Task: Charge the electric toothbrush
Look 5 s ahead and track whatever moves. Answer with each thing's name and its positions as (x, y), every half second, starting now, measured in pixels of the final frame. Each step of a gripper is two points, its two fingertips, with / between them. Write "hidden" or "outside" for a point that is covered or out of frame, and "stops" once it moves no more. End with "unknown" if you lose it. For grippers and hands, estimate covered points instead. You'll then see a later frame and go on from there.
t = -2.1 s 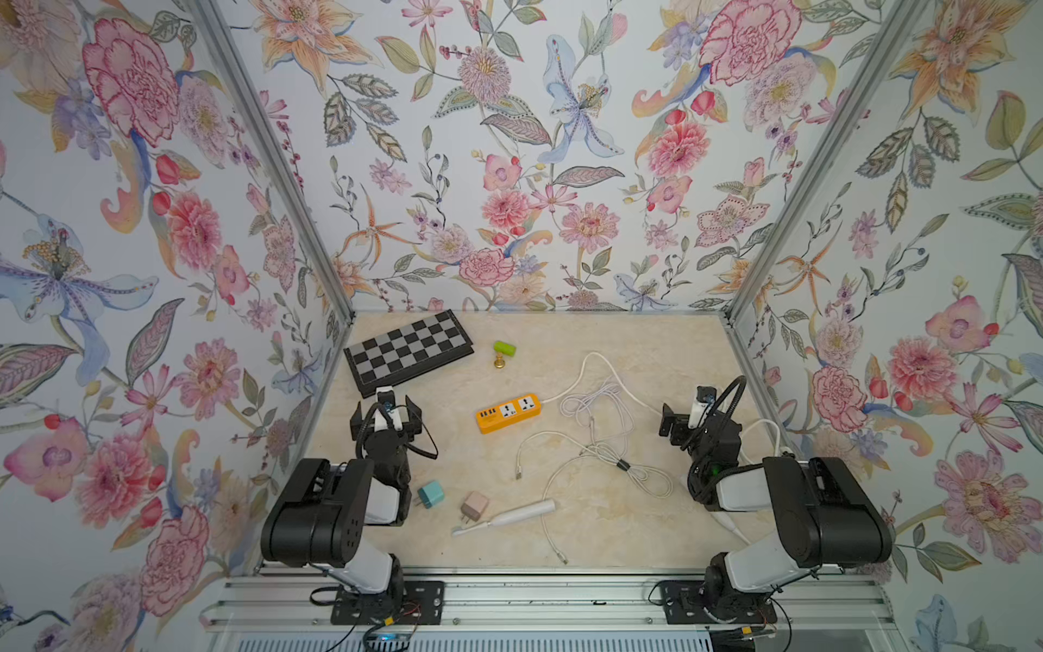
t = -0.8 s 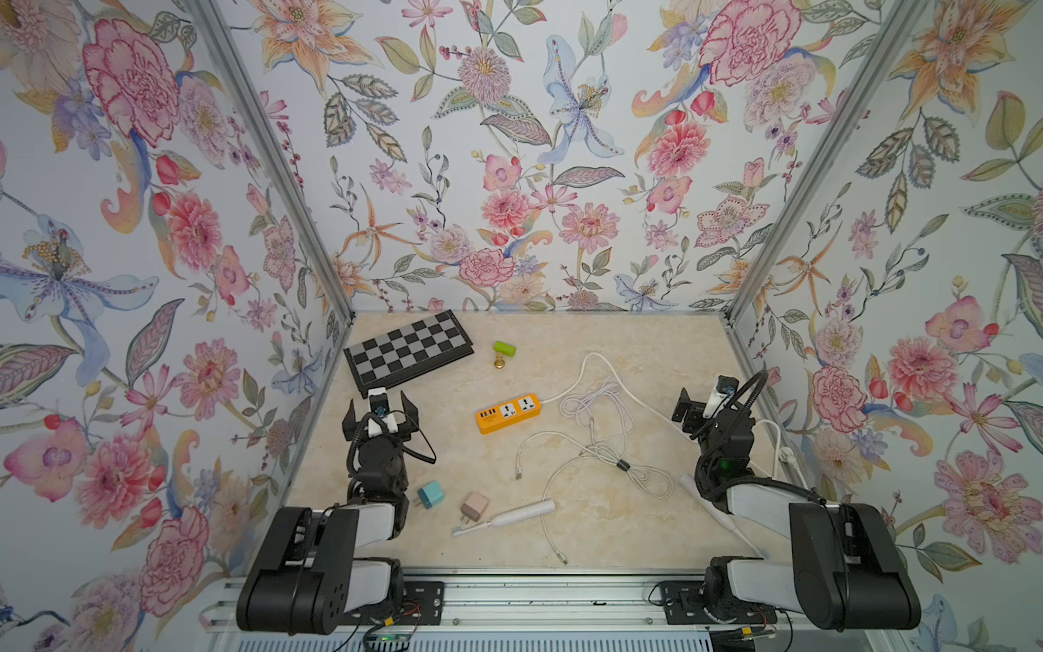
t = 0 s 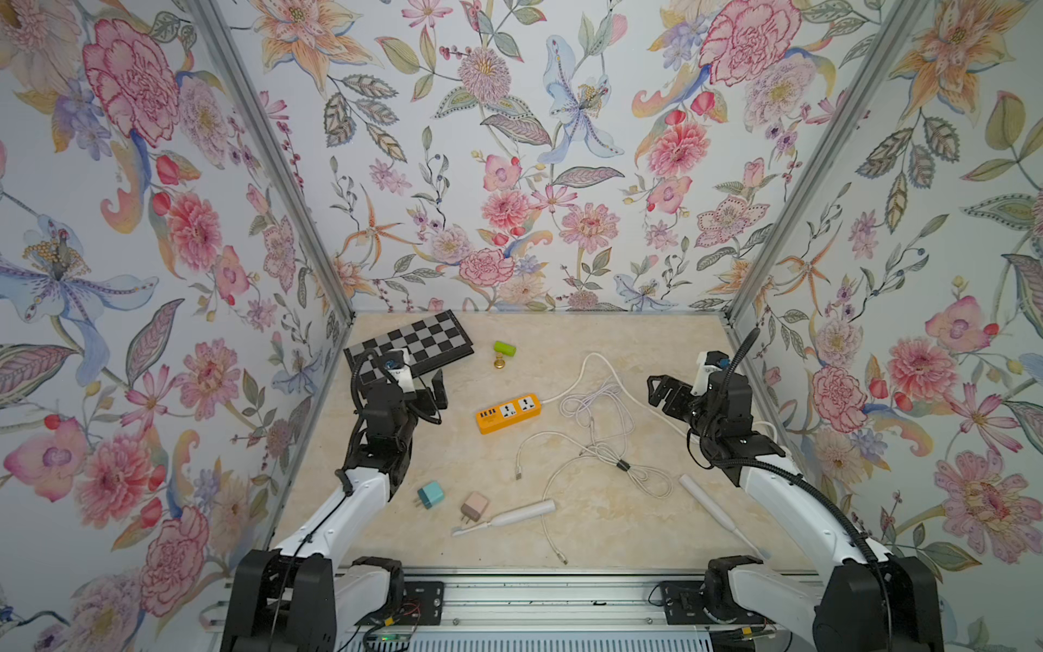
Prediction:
robot's left gripper: (400, 374)/(442, 372) (477, 385)/(509, 404) (510, 383)/(531, 405) (516, 387)/(536, 409) (523, 396)/(543, 419) (524, 400)/(536, 411) (507, 402)/(524, 407) (507, 404)/(528, 406) (484, 426)/(513, 425) (464, 496)/(493, 498) (473, 504)/(491, 506)
robot's right gripper: (649, 379)/(683, 393) (594, 412)/(627, 418) (592, 408)/(624, 415) (590, 408)/(622, 414) (590, 408)/(621, 415) (590, 408)/(621, 415) (586, 412)/(617, 420) (583, 416)/(614, 423) (567, 428)/(596, 432) (557, 444)/(584, 444) (559, 442)/(587, 443)

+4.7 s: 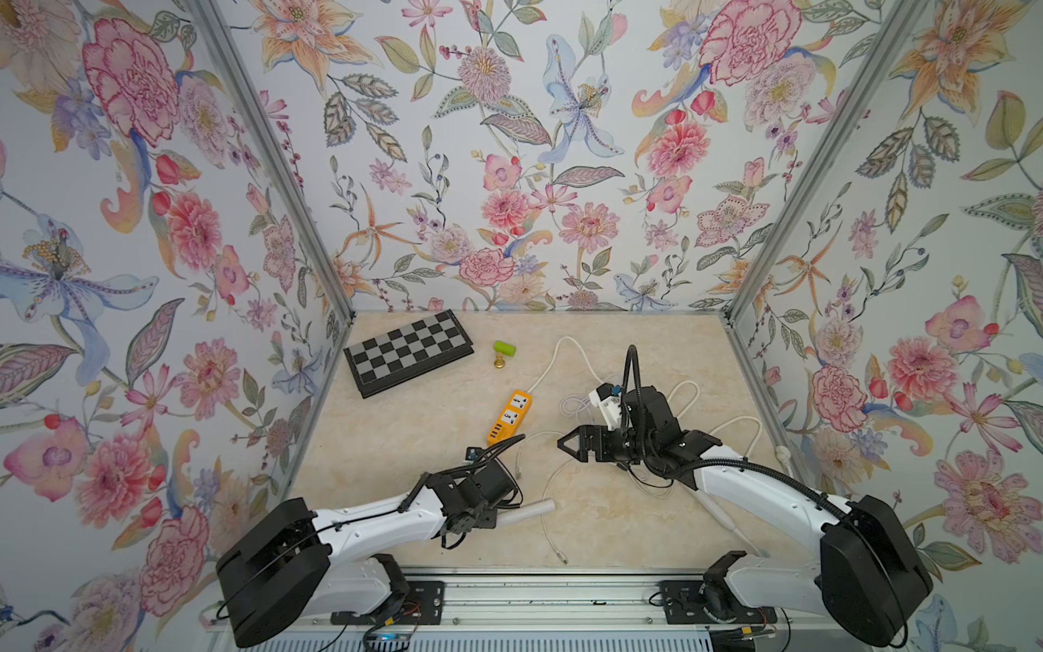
orange power strip: (510, 419) (510, 419) (510, 419) (510, 419) (510, 419) (511, 419) (514, 420) (523, 424) (531, 429) stops
pink charger cube: hidden hidden hidden (576, 424) (579, 422) (584, 419) (591, 418) (586, 415) (560, 410) hidden hidden
robot's left gripper: (462, 506)/(489, 508) (475, 500)/(493, 502) (534, 433)/(549, 447) (565, 424)/(575, 442) (564, 419)/(574, 439) (492, 404)/(527, 417) (489, 425)/(523, 428) (512, 427)/(540, 426) (507, 415)/(538, 415) (479, 420)/(514, 421) (474, 423)/(509, 424)
robot's right gripper: (559, 444)/(586, 444) (561, 441)/(588, 442) (573, 424)/(594, 431) (564, 427)/(575, 430) (565, 428)/(570, 428) (586, 415)/(594, 418) (589, 415)/(598, 418) (591, 409)/(600, 412) (559, 402)/(569, 406) (541, 403)/(551, 407) (536, 401)/(546, 405)

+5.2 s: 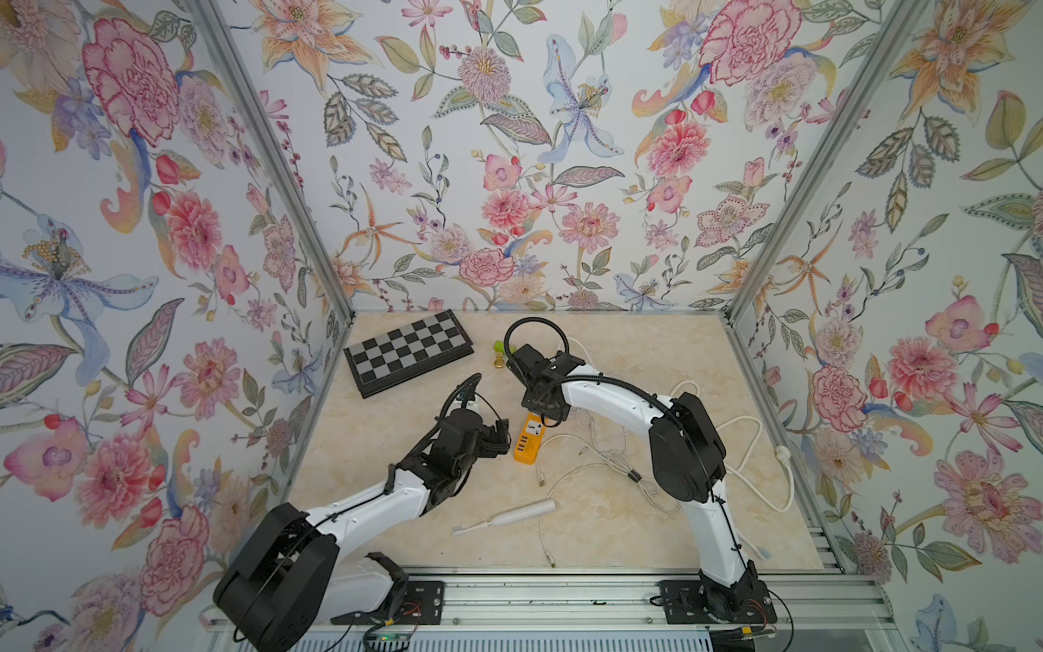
pale lilac USB cable: (603, 419) (603, 419) (603, 419) (603, 419) (603, 419) (603, 419) (603, 419) (608, 383) (613, 366) (618, 349) (624, 336)
robot's left gripper: (471, 422)/(507, 422) (469, 423)/(505, 423) (469, 423)/(504, 424) (470, 424)/(505, 425) (494, 414)/(528, 418) (504, 409)/(536, 412) (503, 405)/(537, 408) (503, 383)/(538, 391) (516, 369)/(545, 380) (555, 374)/(577, 386) (591, 397)/(608, 409)
robot's right gripper: (541, 405)/(550, 408) (540, 407)/(550, 410) (536, 403)/(547, 406) (528, 398)/(561, 402) (583, 417)/(610, 421) (573, 420)/(587, 421) (576, 413)/(577, 413) (602, 363)/(602, 363) (620, 330)/(620, 330) (623, 320)/(624, 320) (621, 320)/(621, 320)

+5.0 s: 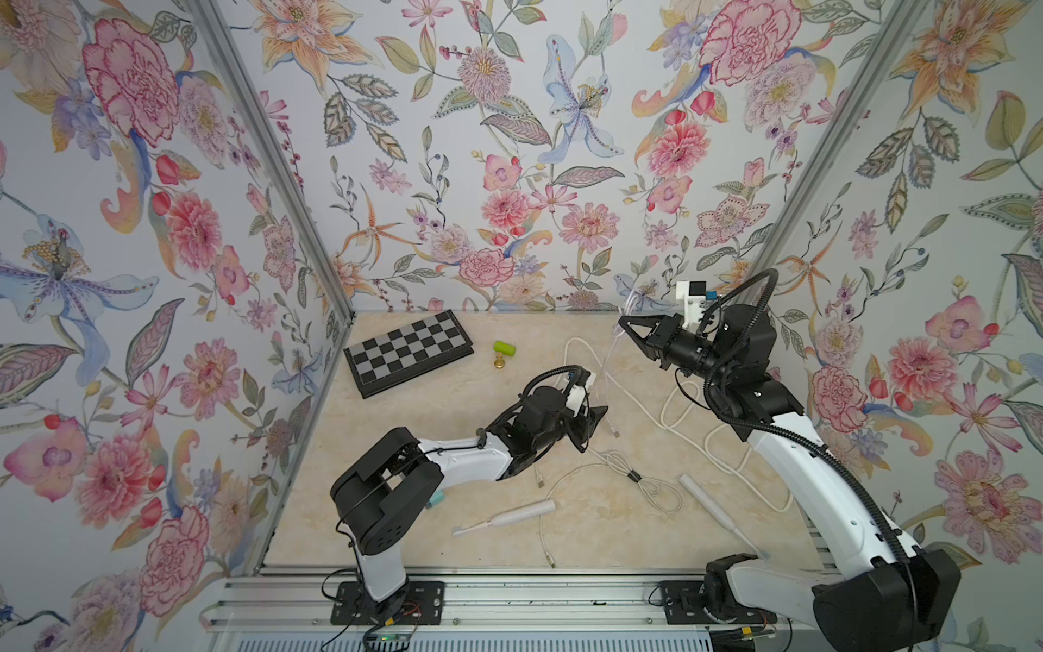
pale lilac USB cable: (624, 336) (636, 333) (637, 329) (640, 328) (645, 325) (653, 335) (648, 402) (660, 422) (652, 425) stops
robot's left gripper: (591, 397)/(608, 409) (594, 415)/(611, 423) (589, 405)/(606, 414) (595, 419)/(601, 423) (595, 420)/(599, 423) (585, 404)/(587, 405) (578, 383)/(580, 385) (573, 375)/(575, 377) (576, 374)/(578, 375) (578, 380)/(579, 382) (575, 382)/(579, 386)
robot's right gripper: (621, 320)/(621, 320) (633, 315)/(633, 315) (634, 309)/(634, 309) (635, 305)/(636, 306) (638, 305)/(638, 306) (655, 311)/(655, 311) (624, 383)/(629, 386) (621, 362)/(639, 369) (586, 359)/(597, 368) (581, 365)/(585, 369) (579, 370)/(579, 370)

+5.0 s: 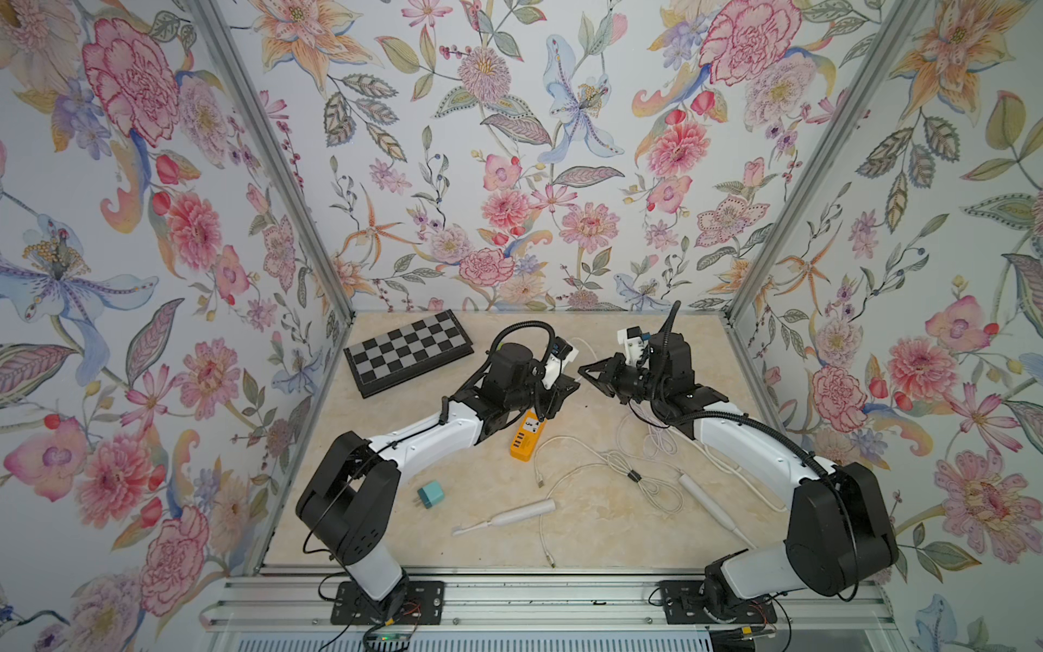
pale lilac USB cable: (650, 430) (650, 430) (649, 429) (649, 429) (641, 424) (624, 417) stops

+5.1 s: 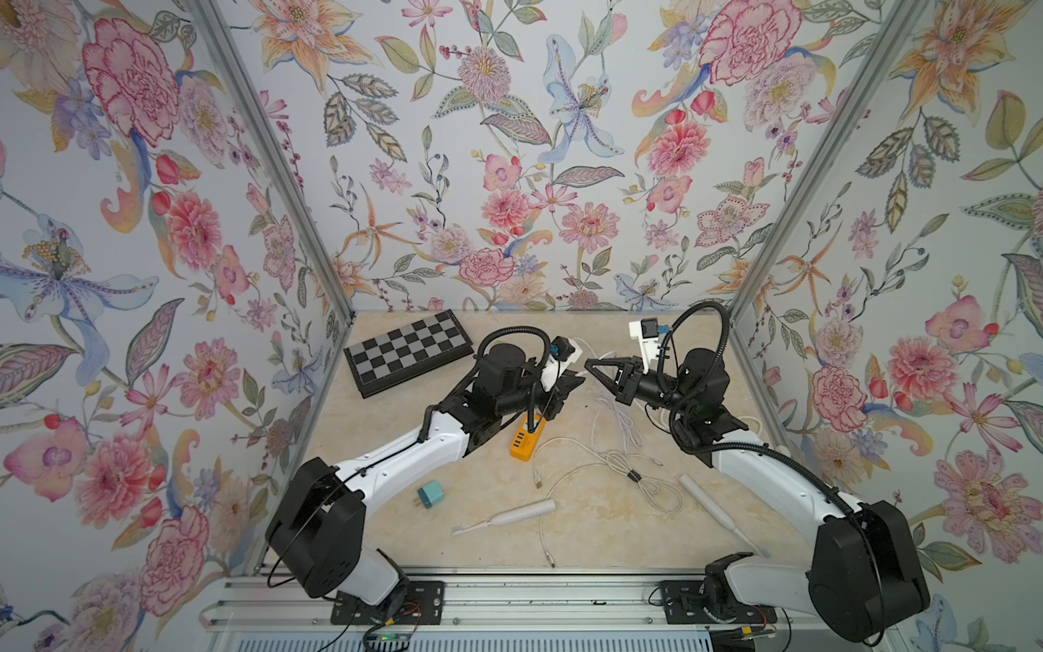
pale lilac USB cable: (616, 419) (610, 416) (610, 420) (609, 422) (608, 424) (608, 424) (605, 415) (598, 408) stops
robot's left gripper: (580, 375)/(582, 378) (557, 355)/(559, 357) (556, 358)/(557, 360) (559, 362)/(560, 364) (561, 365)/(562, 367) (561, 366)/(562, 369) (536, 372)/(555, 391) (510, 400)/(534, 409) (503, 423)/(526, 426) (501, 432)/(522, 432) (501, 432)/(521, 432)
robot's right gripper: (586, 364)/(587, 363) (582, 348)/(588, 354) (577, 350)/(579, 362) (574, 348)/(574, 354) (570, 353)/(570, 355) (569, 353)/(569, 354) (583, 341)/(583, 341) (550, 357)/(551, 357) (535, 373)/(535, 372) (533, 381)/(533, 380) (536, 381)/(536, 381)

